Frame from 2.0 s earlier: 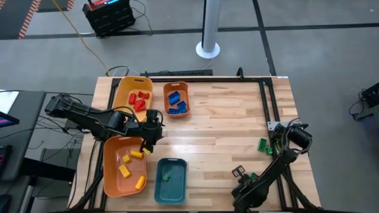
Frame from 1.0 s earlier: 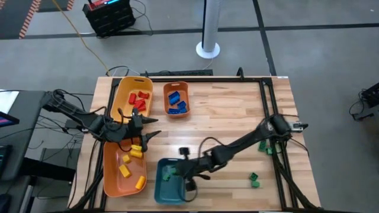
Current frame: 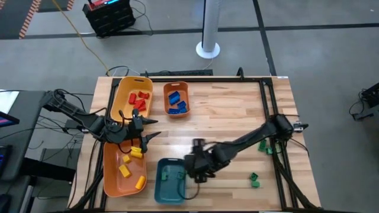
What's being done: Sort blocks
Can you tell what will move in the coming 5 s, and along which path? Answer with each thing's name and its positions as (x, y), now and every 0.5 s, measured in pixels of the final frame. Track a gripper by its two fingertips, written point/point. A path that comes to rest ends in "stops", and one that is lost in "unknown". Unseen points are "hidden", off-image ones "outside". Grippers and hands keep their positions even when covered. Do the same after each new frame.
small green block: (255, 184) hidden hidden hidden hidden hidden hidden hidden (194, 162) hidden hidden
robot's right gripper: (191, 167)/(191, 155) (238, 177)/(242, 166) (253, 184)/(260, 176) (253, 188)/(263, 183) (251, 186)/(262, 183) (253, 186)/(262, 183) (255, 184)/(261, 182) (236, 175)/(241, 171) (193, 168)/(195, 162) (177, 181)/(177, 174) (169, 181)/(170, 172)

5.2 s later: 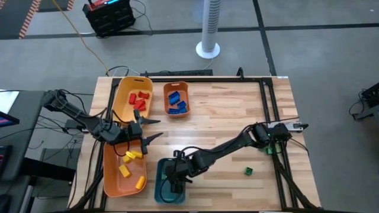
small green block: (249, 171) (249, 171) hidden hidden hidden hidden hidden hidden (166, 191) stops
robot's right gripper: (168, 181)/(169, 170) (191, 169)/(193, 157) (234, 171)/(238, 161) (248, 177)/(252, 168) (247, 173)/(250, 164) (231, 167)/(232, 163) (183, 182)/(183, 177) (176, 182)/(176, 170) (220, 145)/(227, 136) (250, 143)/(261, 140) (256, 146)/(266, 144)

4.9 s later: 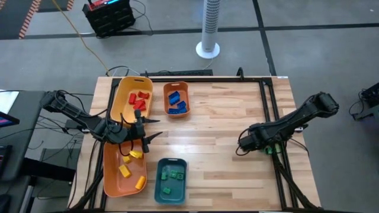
long green block: (262, 144) hidden hidden hidden hidden hidden (192, 161) (177, 174) (168, 181) stops
robot's left gripper: (161, 121)/(163, 132) (161, 122)/(163, 132) (160, 122)/(162, 132) (160, 122)/(162, 132) (159, 122)/(161, 132) (159, 126)/(159, 136) (157, 134)/(157, 144) stops
robot's right gripper: (256, 146)/(267, 143) (253, 147)/(264, 145) (244, 154)/(254, 150) (235, 150)/(245, 146) (231, 149)/(241, 146) (227, 148)/(230, 147) (187, 170)/(188, 166) (173, 181)/(173, 175) (221, 160)/(224, 150) (256, 164)/(258, 153) (265, 161)/(267, 150)

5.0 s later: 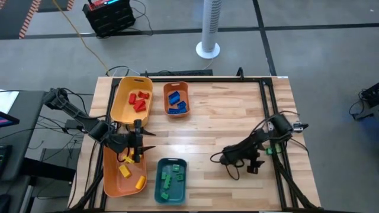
small green block: (269, 151) hidden hidden hidden hidden hidden (196, 155) (176, 171) (173, 167) stops
robot's left gripper: (156, 136)/(156, 146) (156, 136)/(155, 146) (156, 136)/(155, 146) (156, 136)/(155, 146) (156, 136)/(155, 147) (155, 136)/(154, 146) (155, 136)/(154, 146) (154, 136)/(153, 147) (146, 133)/(145, 144) (143, 121)/(143, 129) (144, 122)/(144, 127)
robot's right gripper: (265, 161)/(267, 150) (273, 157)/(274, 146) (272, 155)/(272, 148) (263, 156)/(263, 150) (255, 156)/(256, 148) (241, 153)/(241, 151) (192, 158)/(192, 155) (175, 175)/(174, 170) (176, 170)/(175, 158) (198, 146)/(198, 136) (215, 132)/(215, 126)

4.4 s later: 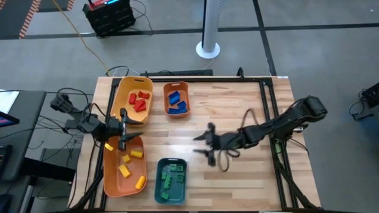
robot's left gripper: (144, 124)/(144, 132) (143, 122)/(144, 128) (146, 130)/(146, 134) (145, 140)/(144, 143) stops
robot's right gripper: (193, 151)/(194, 141) (212, 134)/(213, 127) (225, 127)/(225, 124) (227, 126)/(227, 124) (227, 118)/(228, 116) (233, 116)/(233, 114) (237, 117)/(237, 115) stops

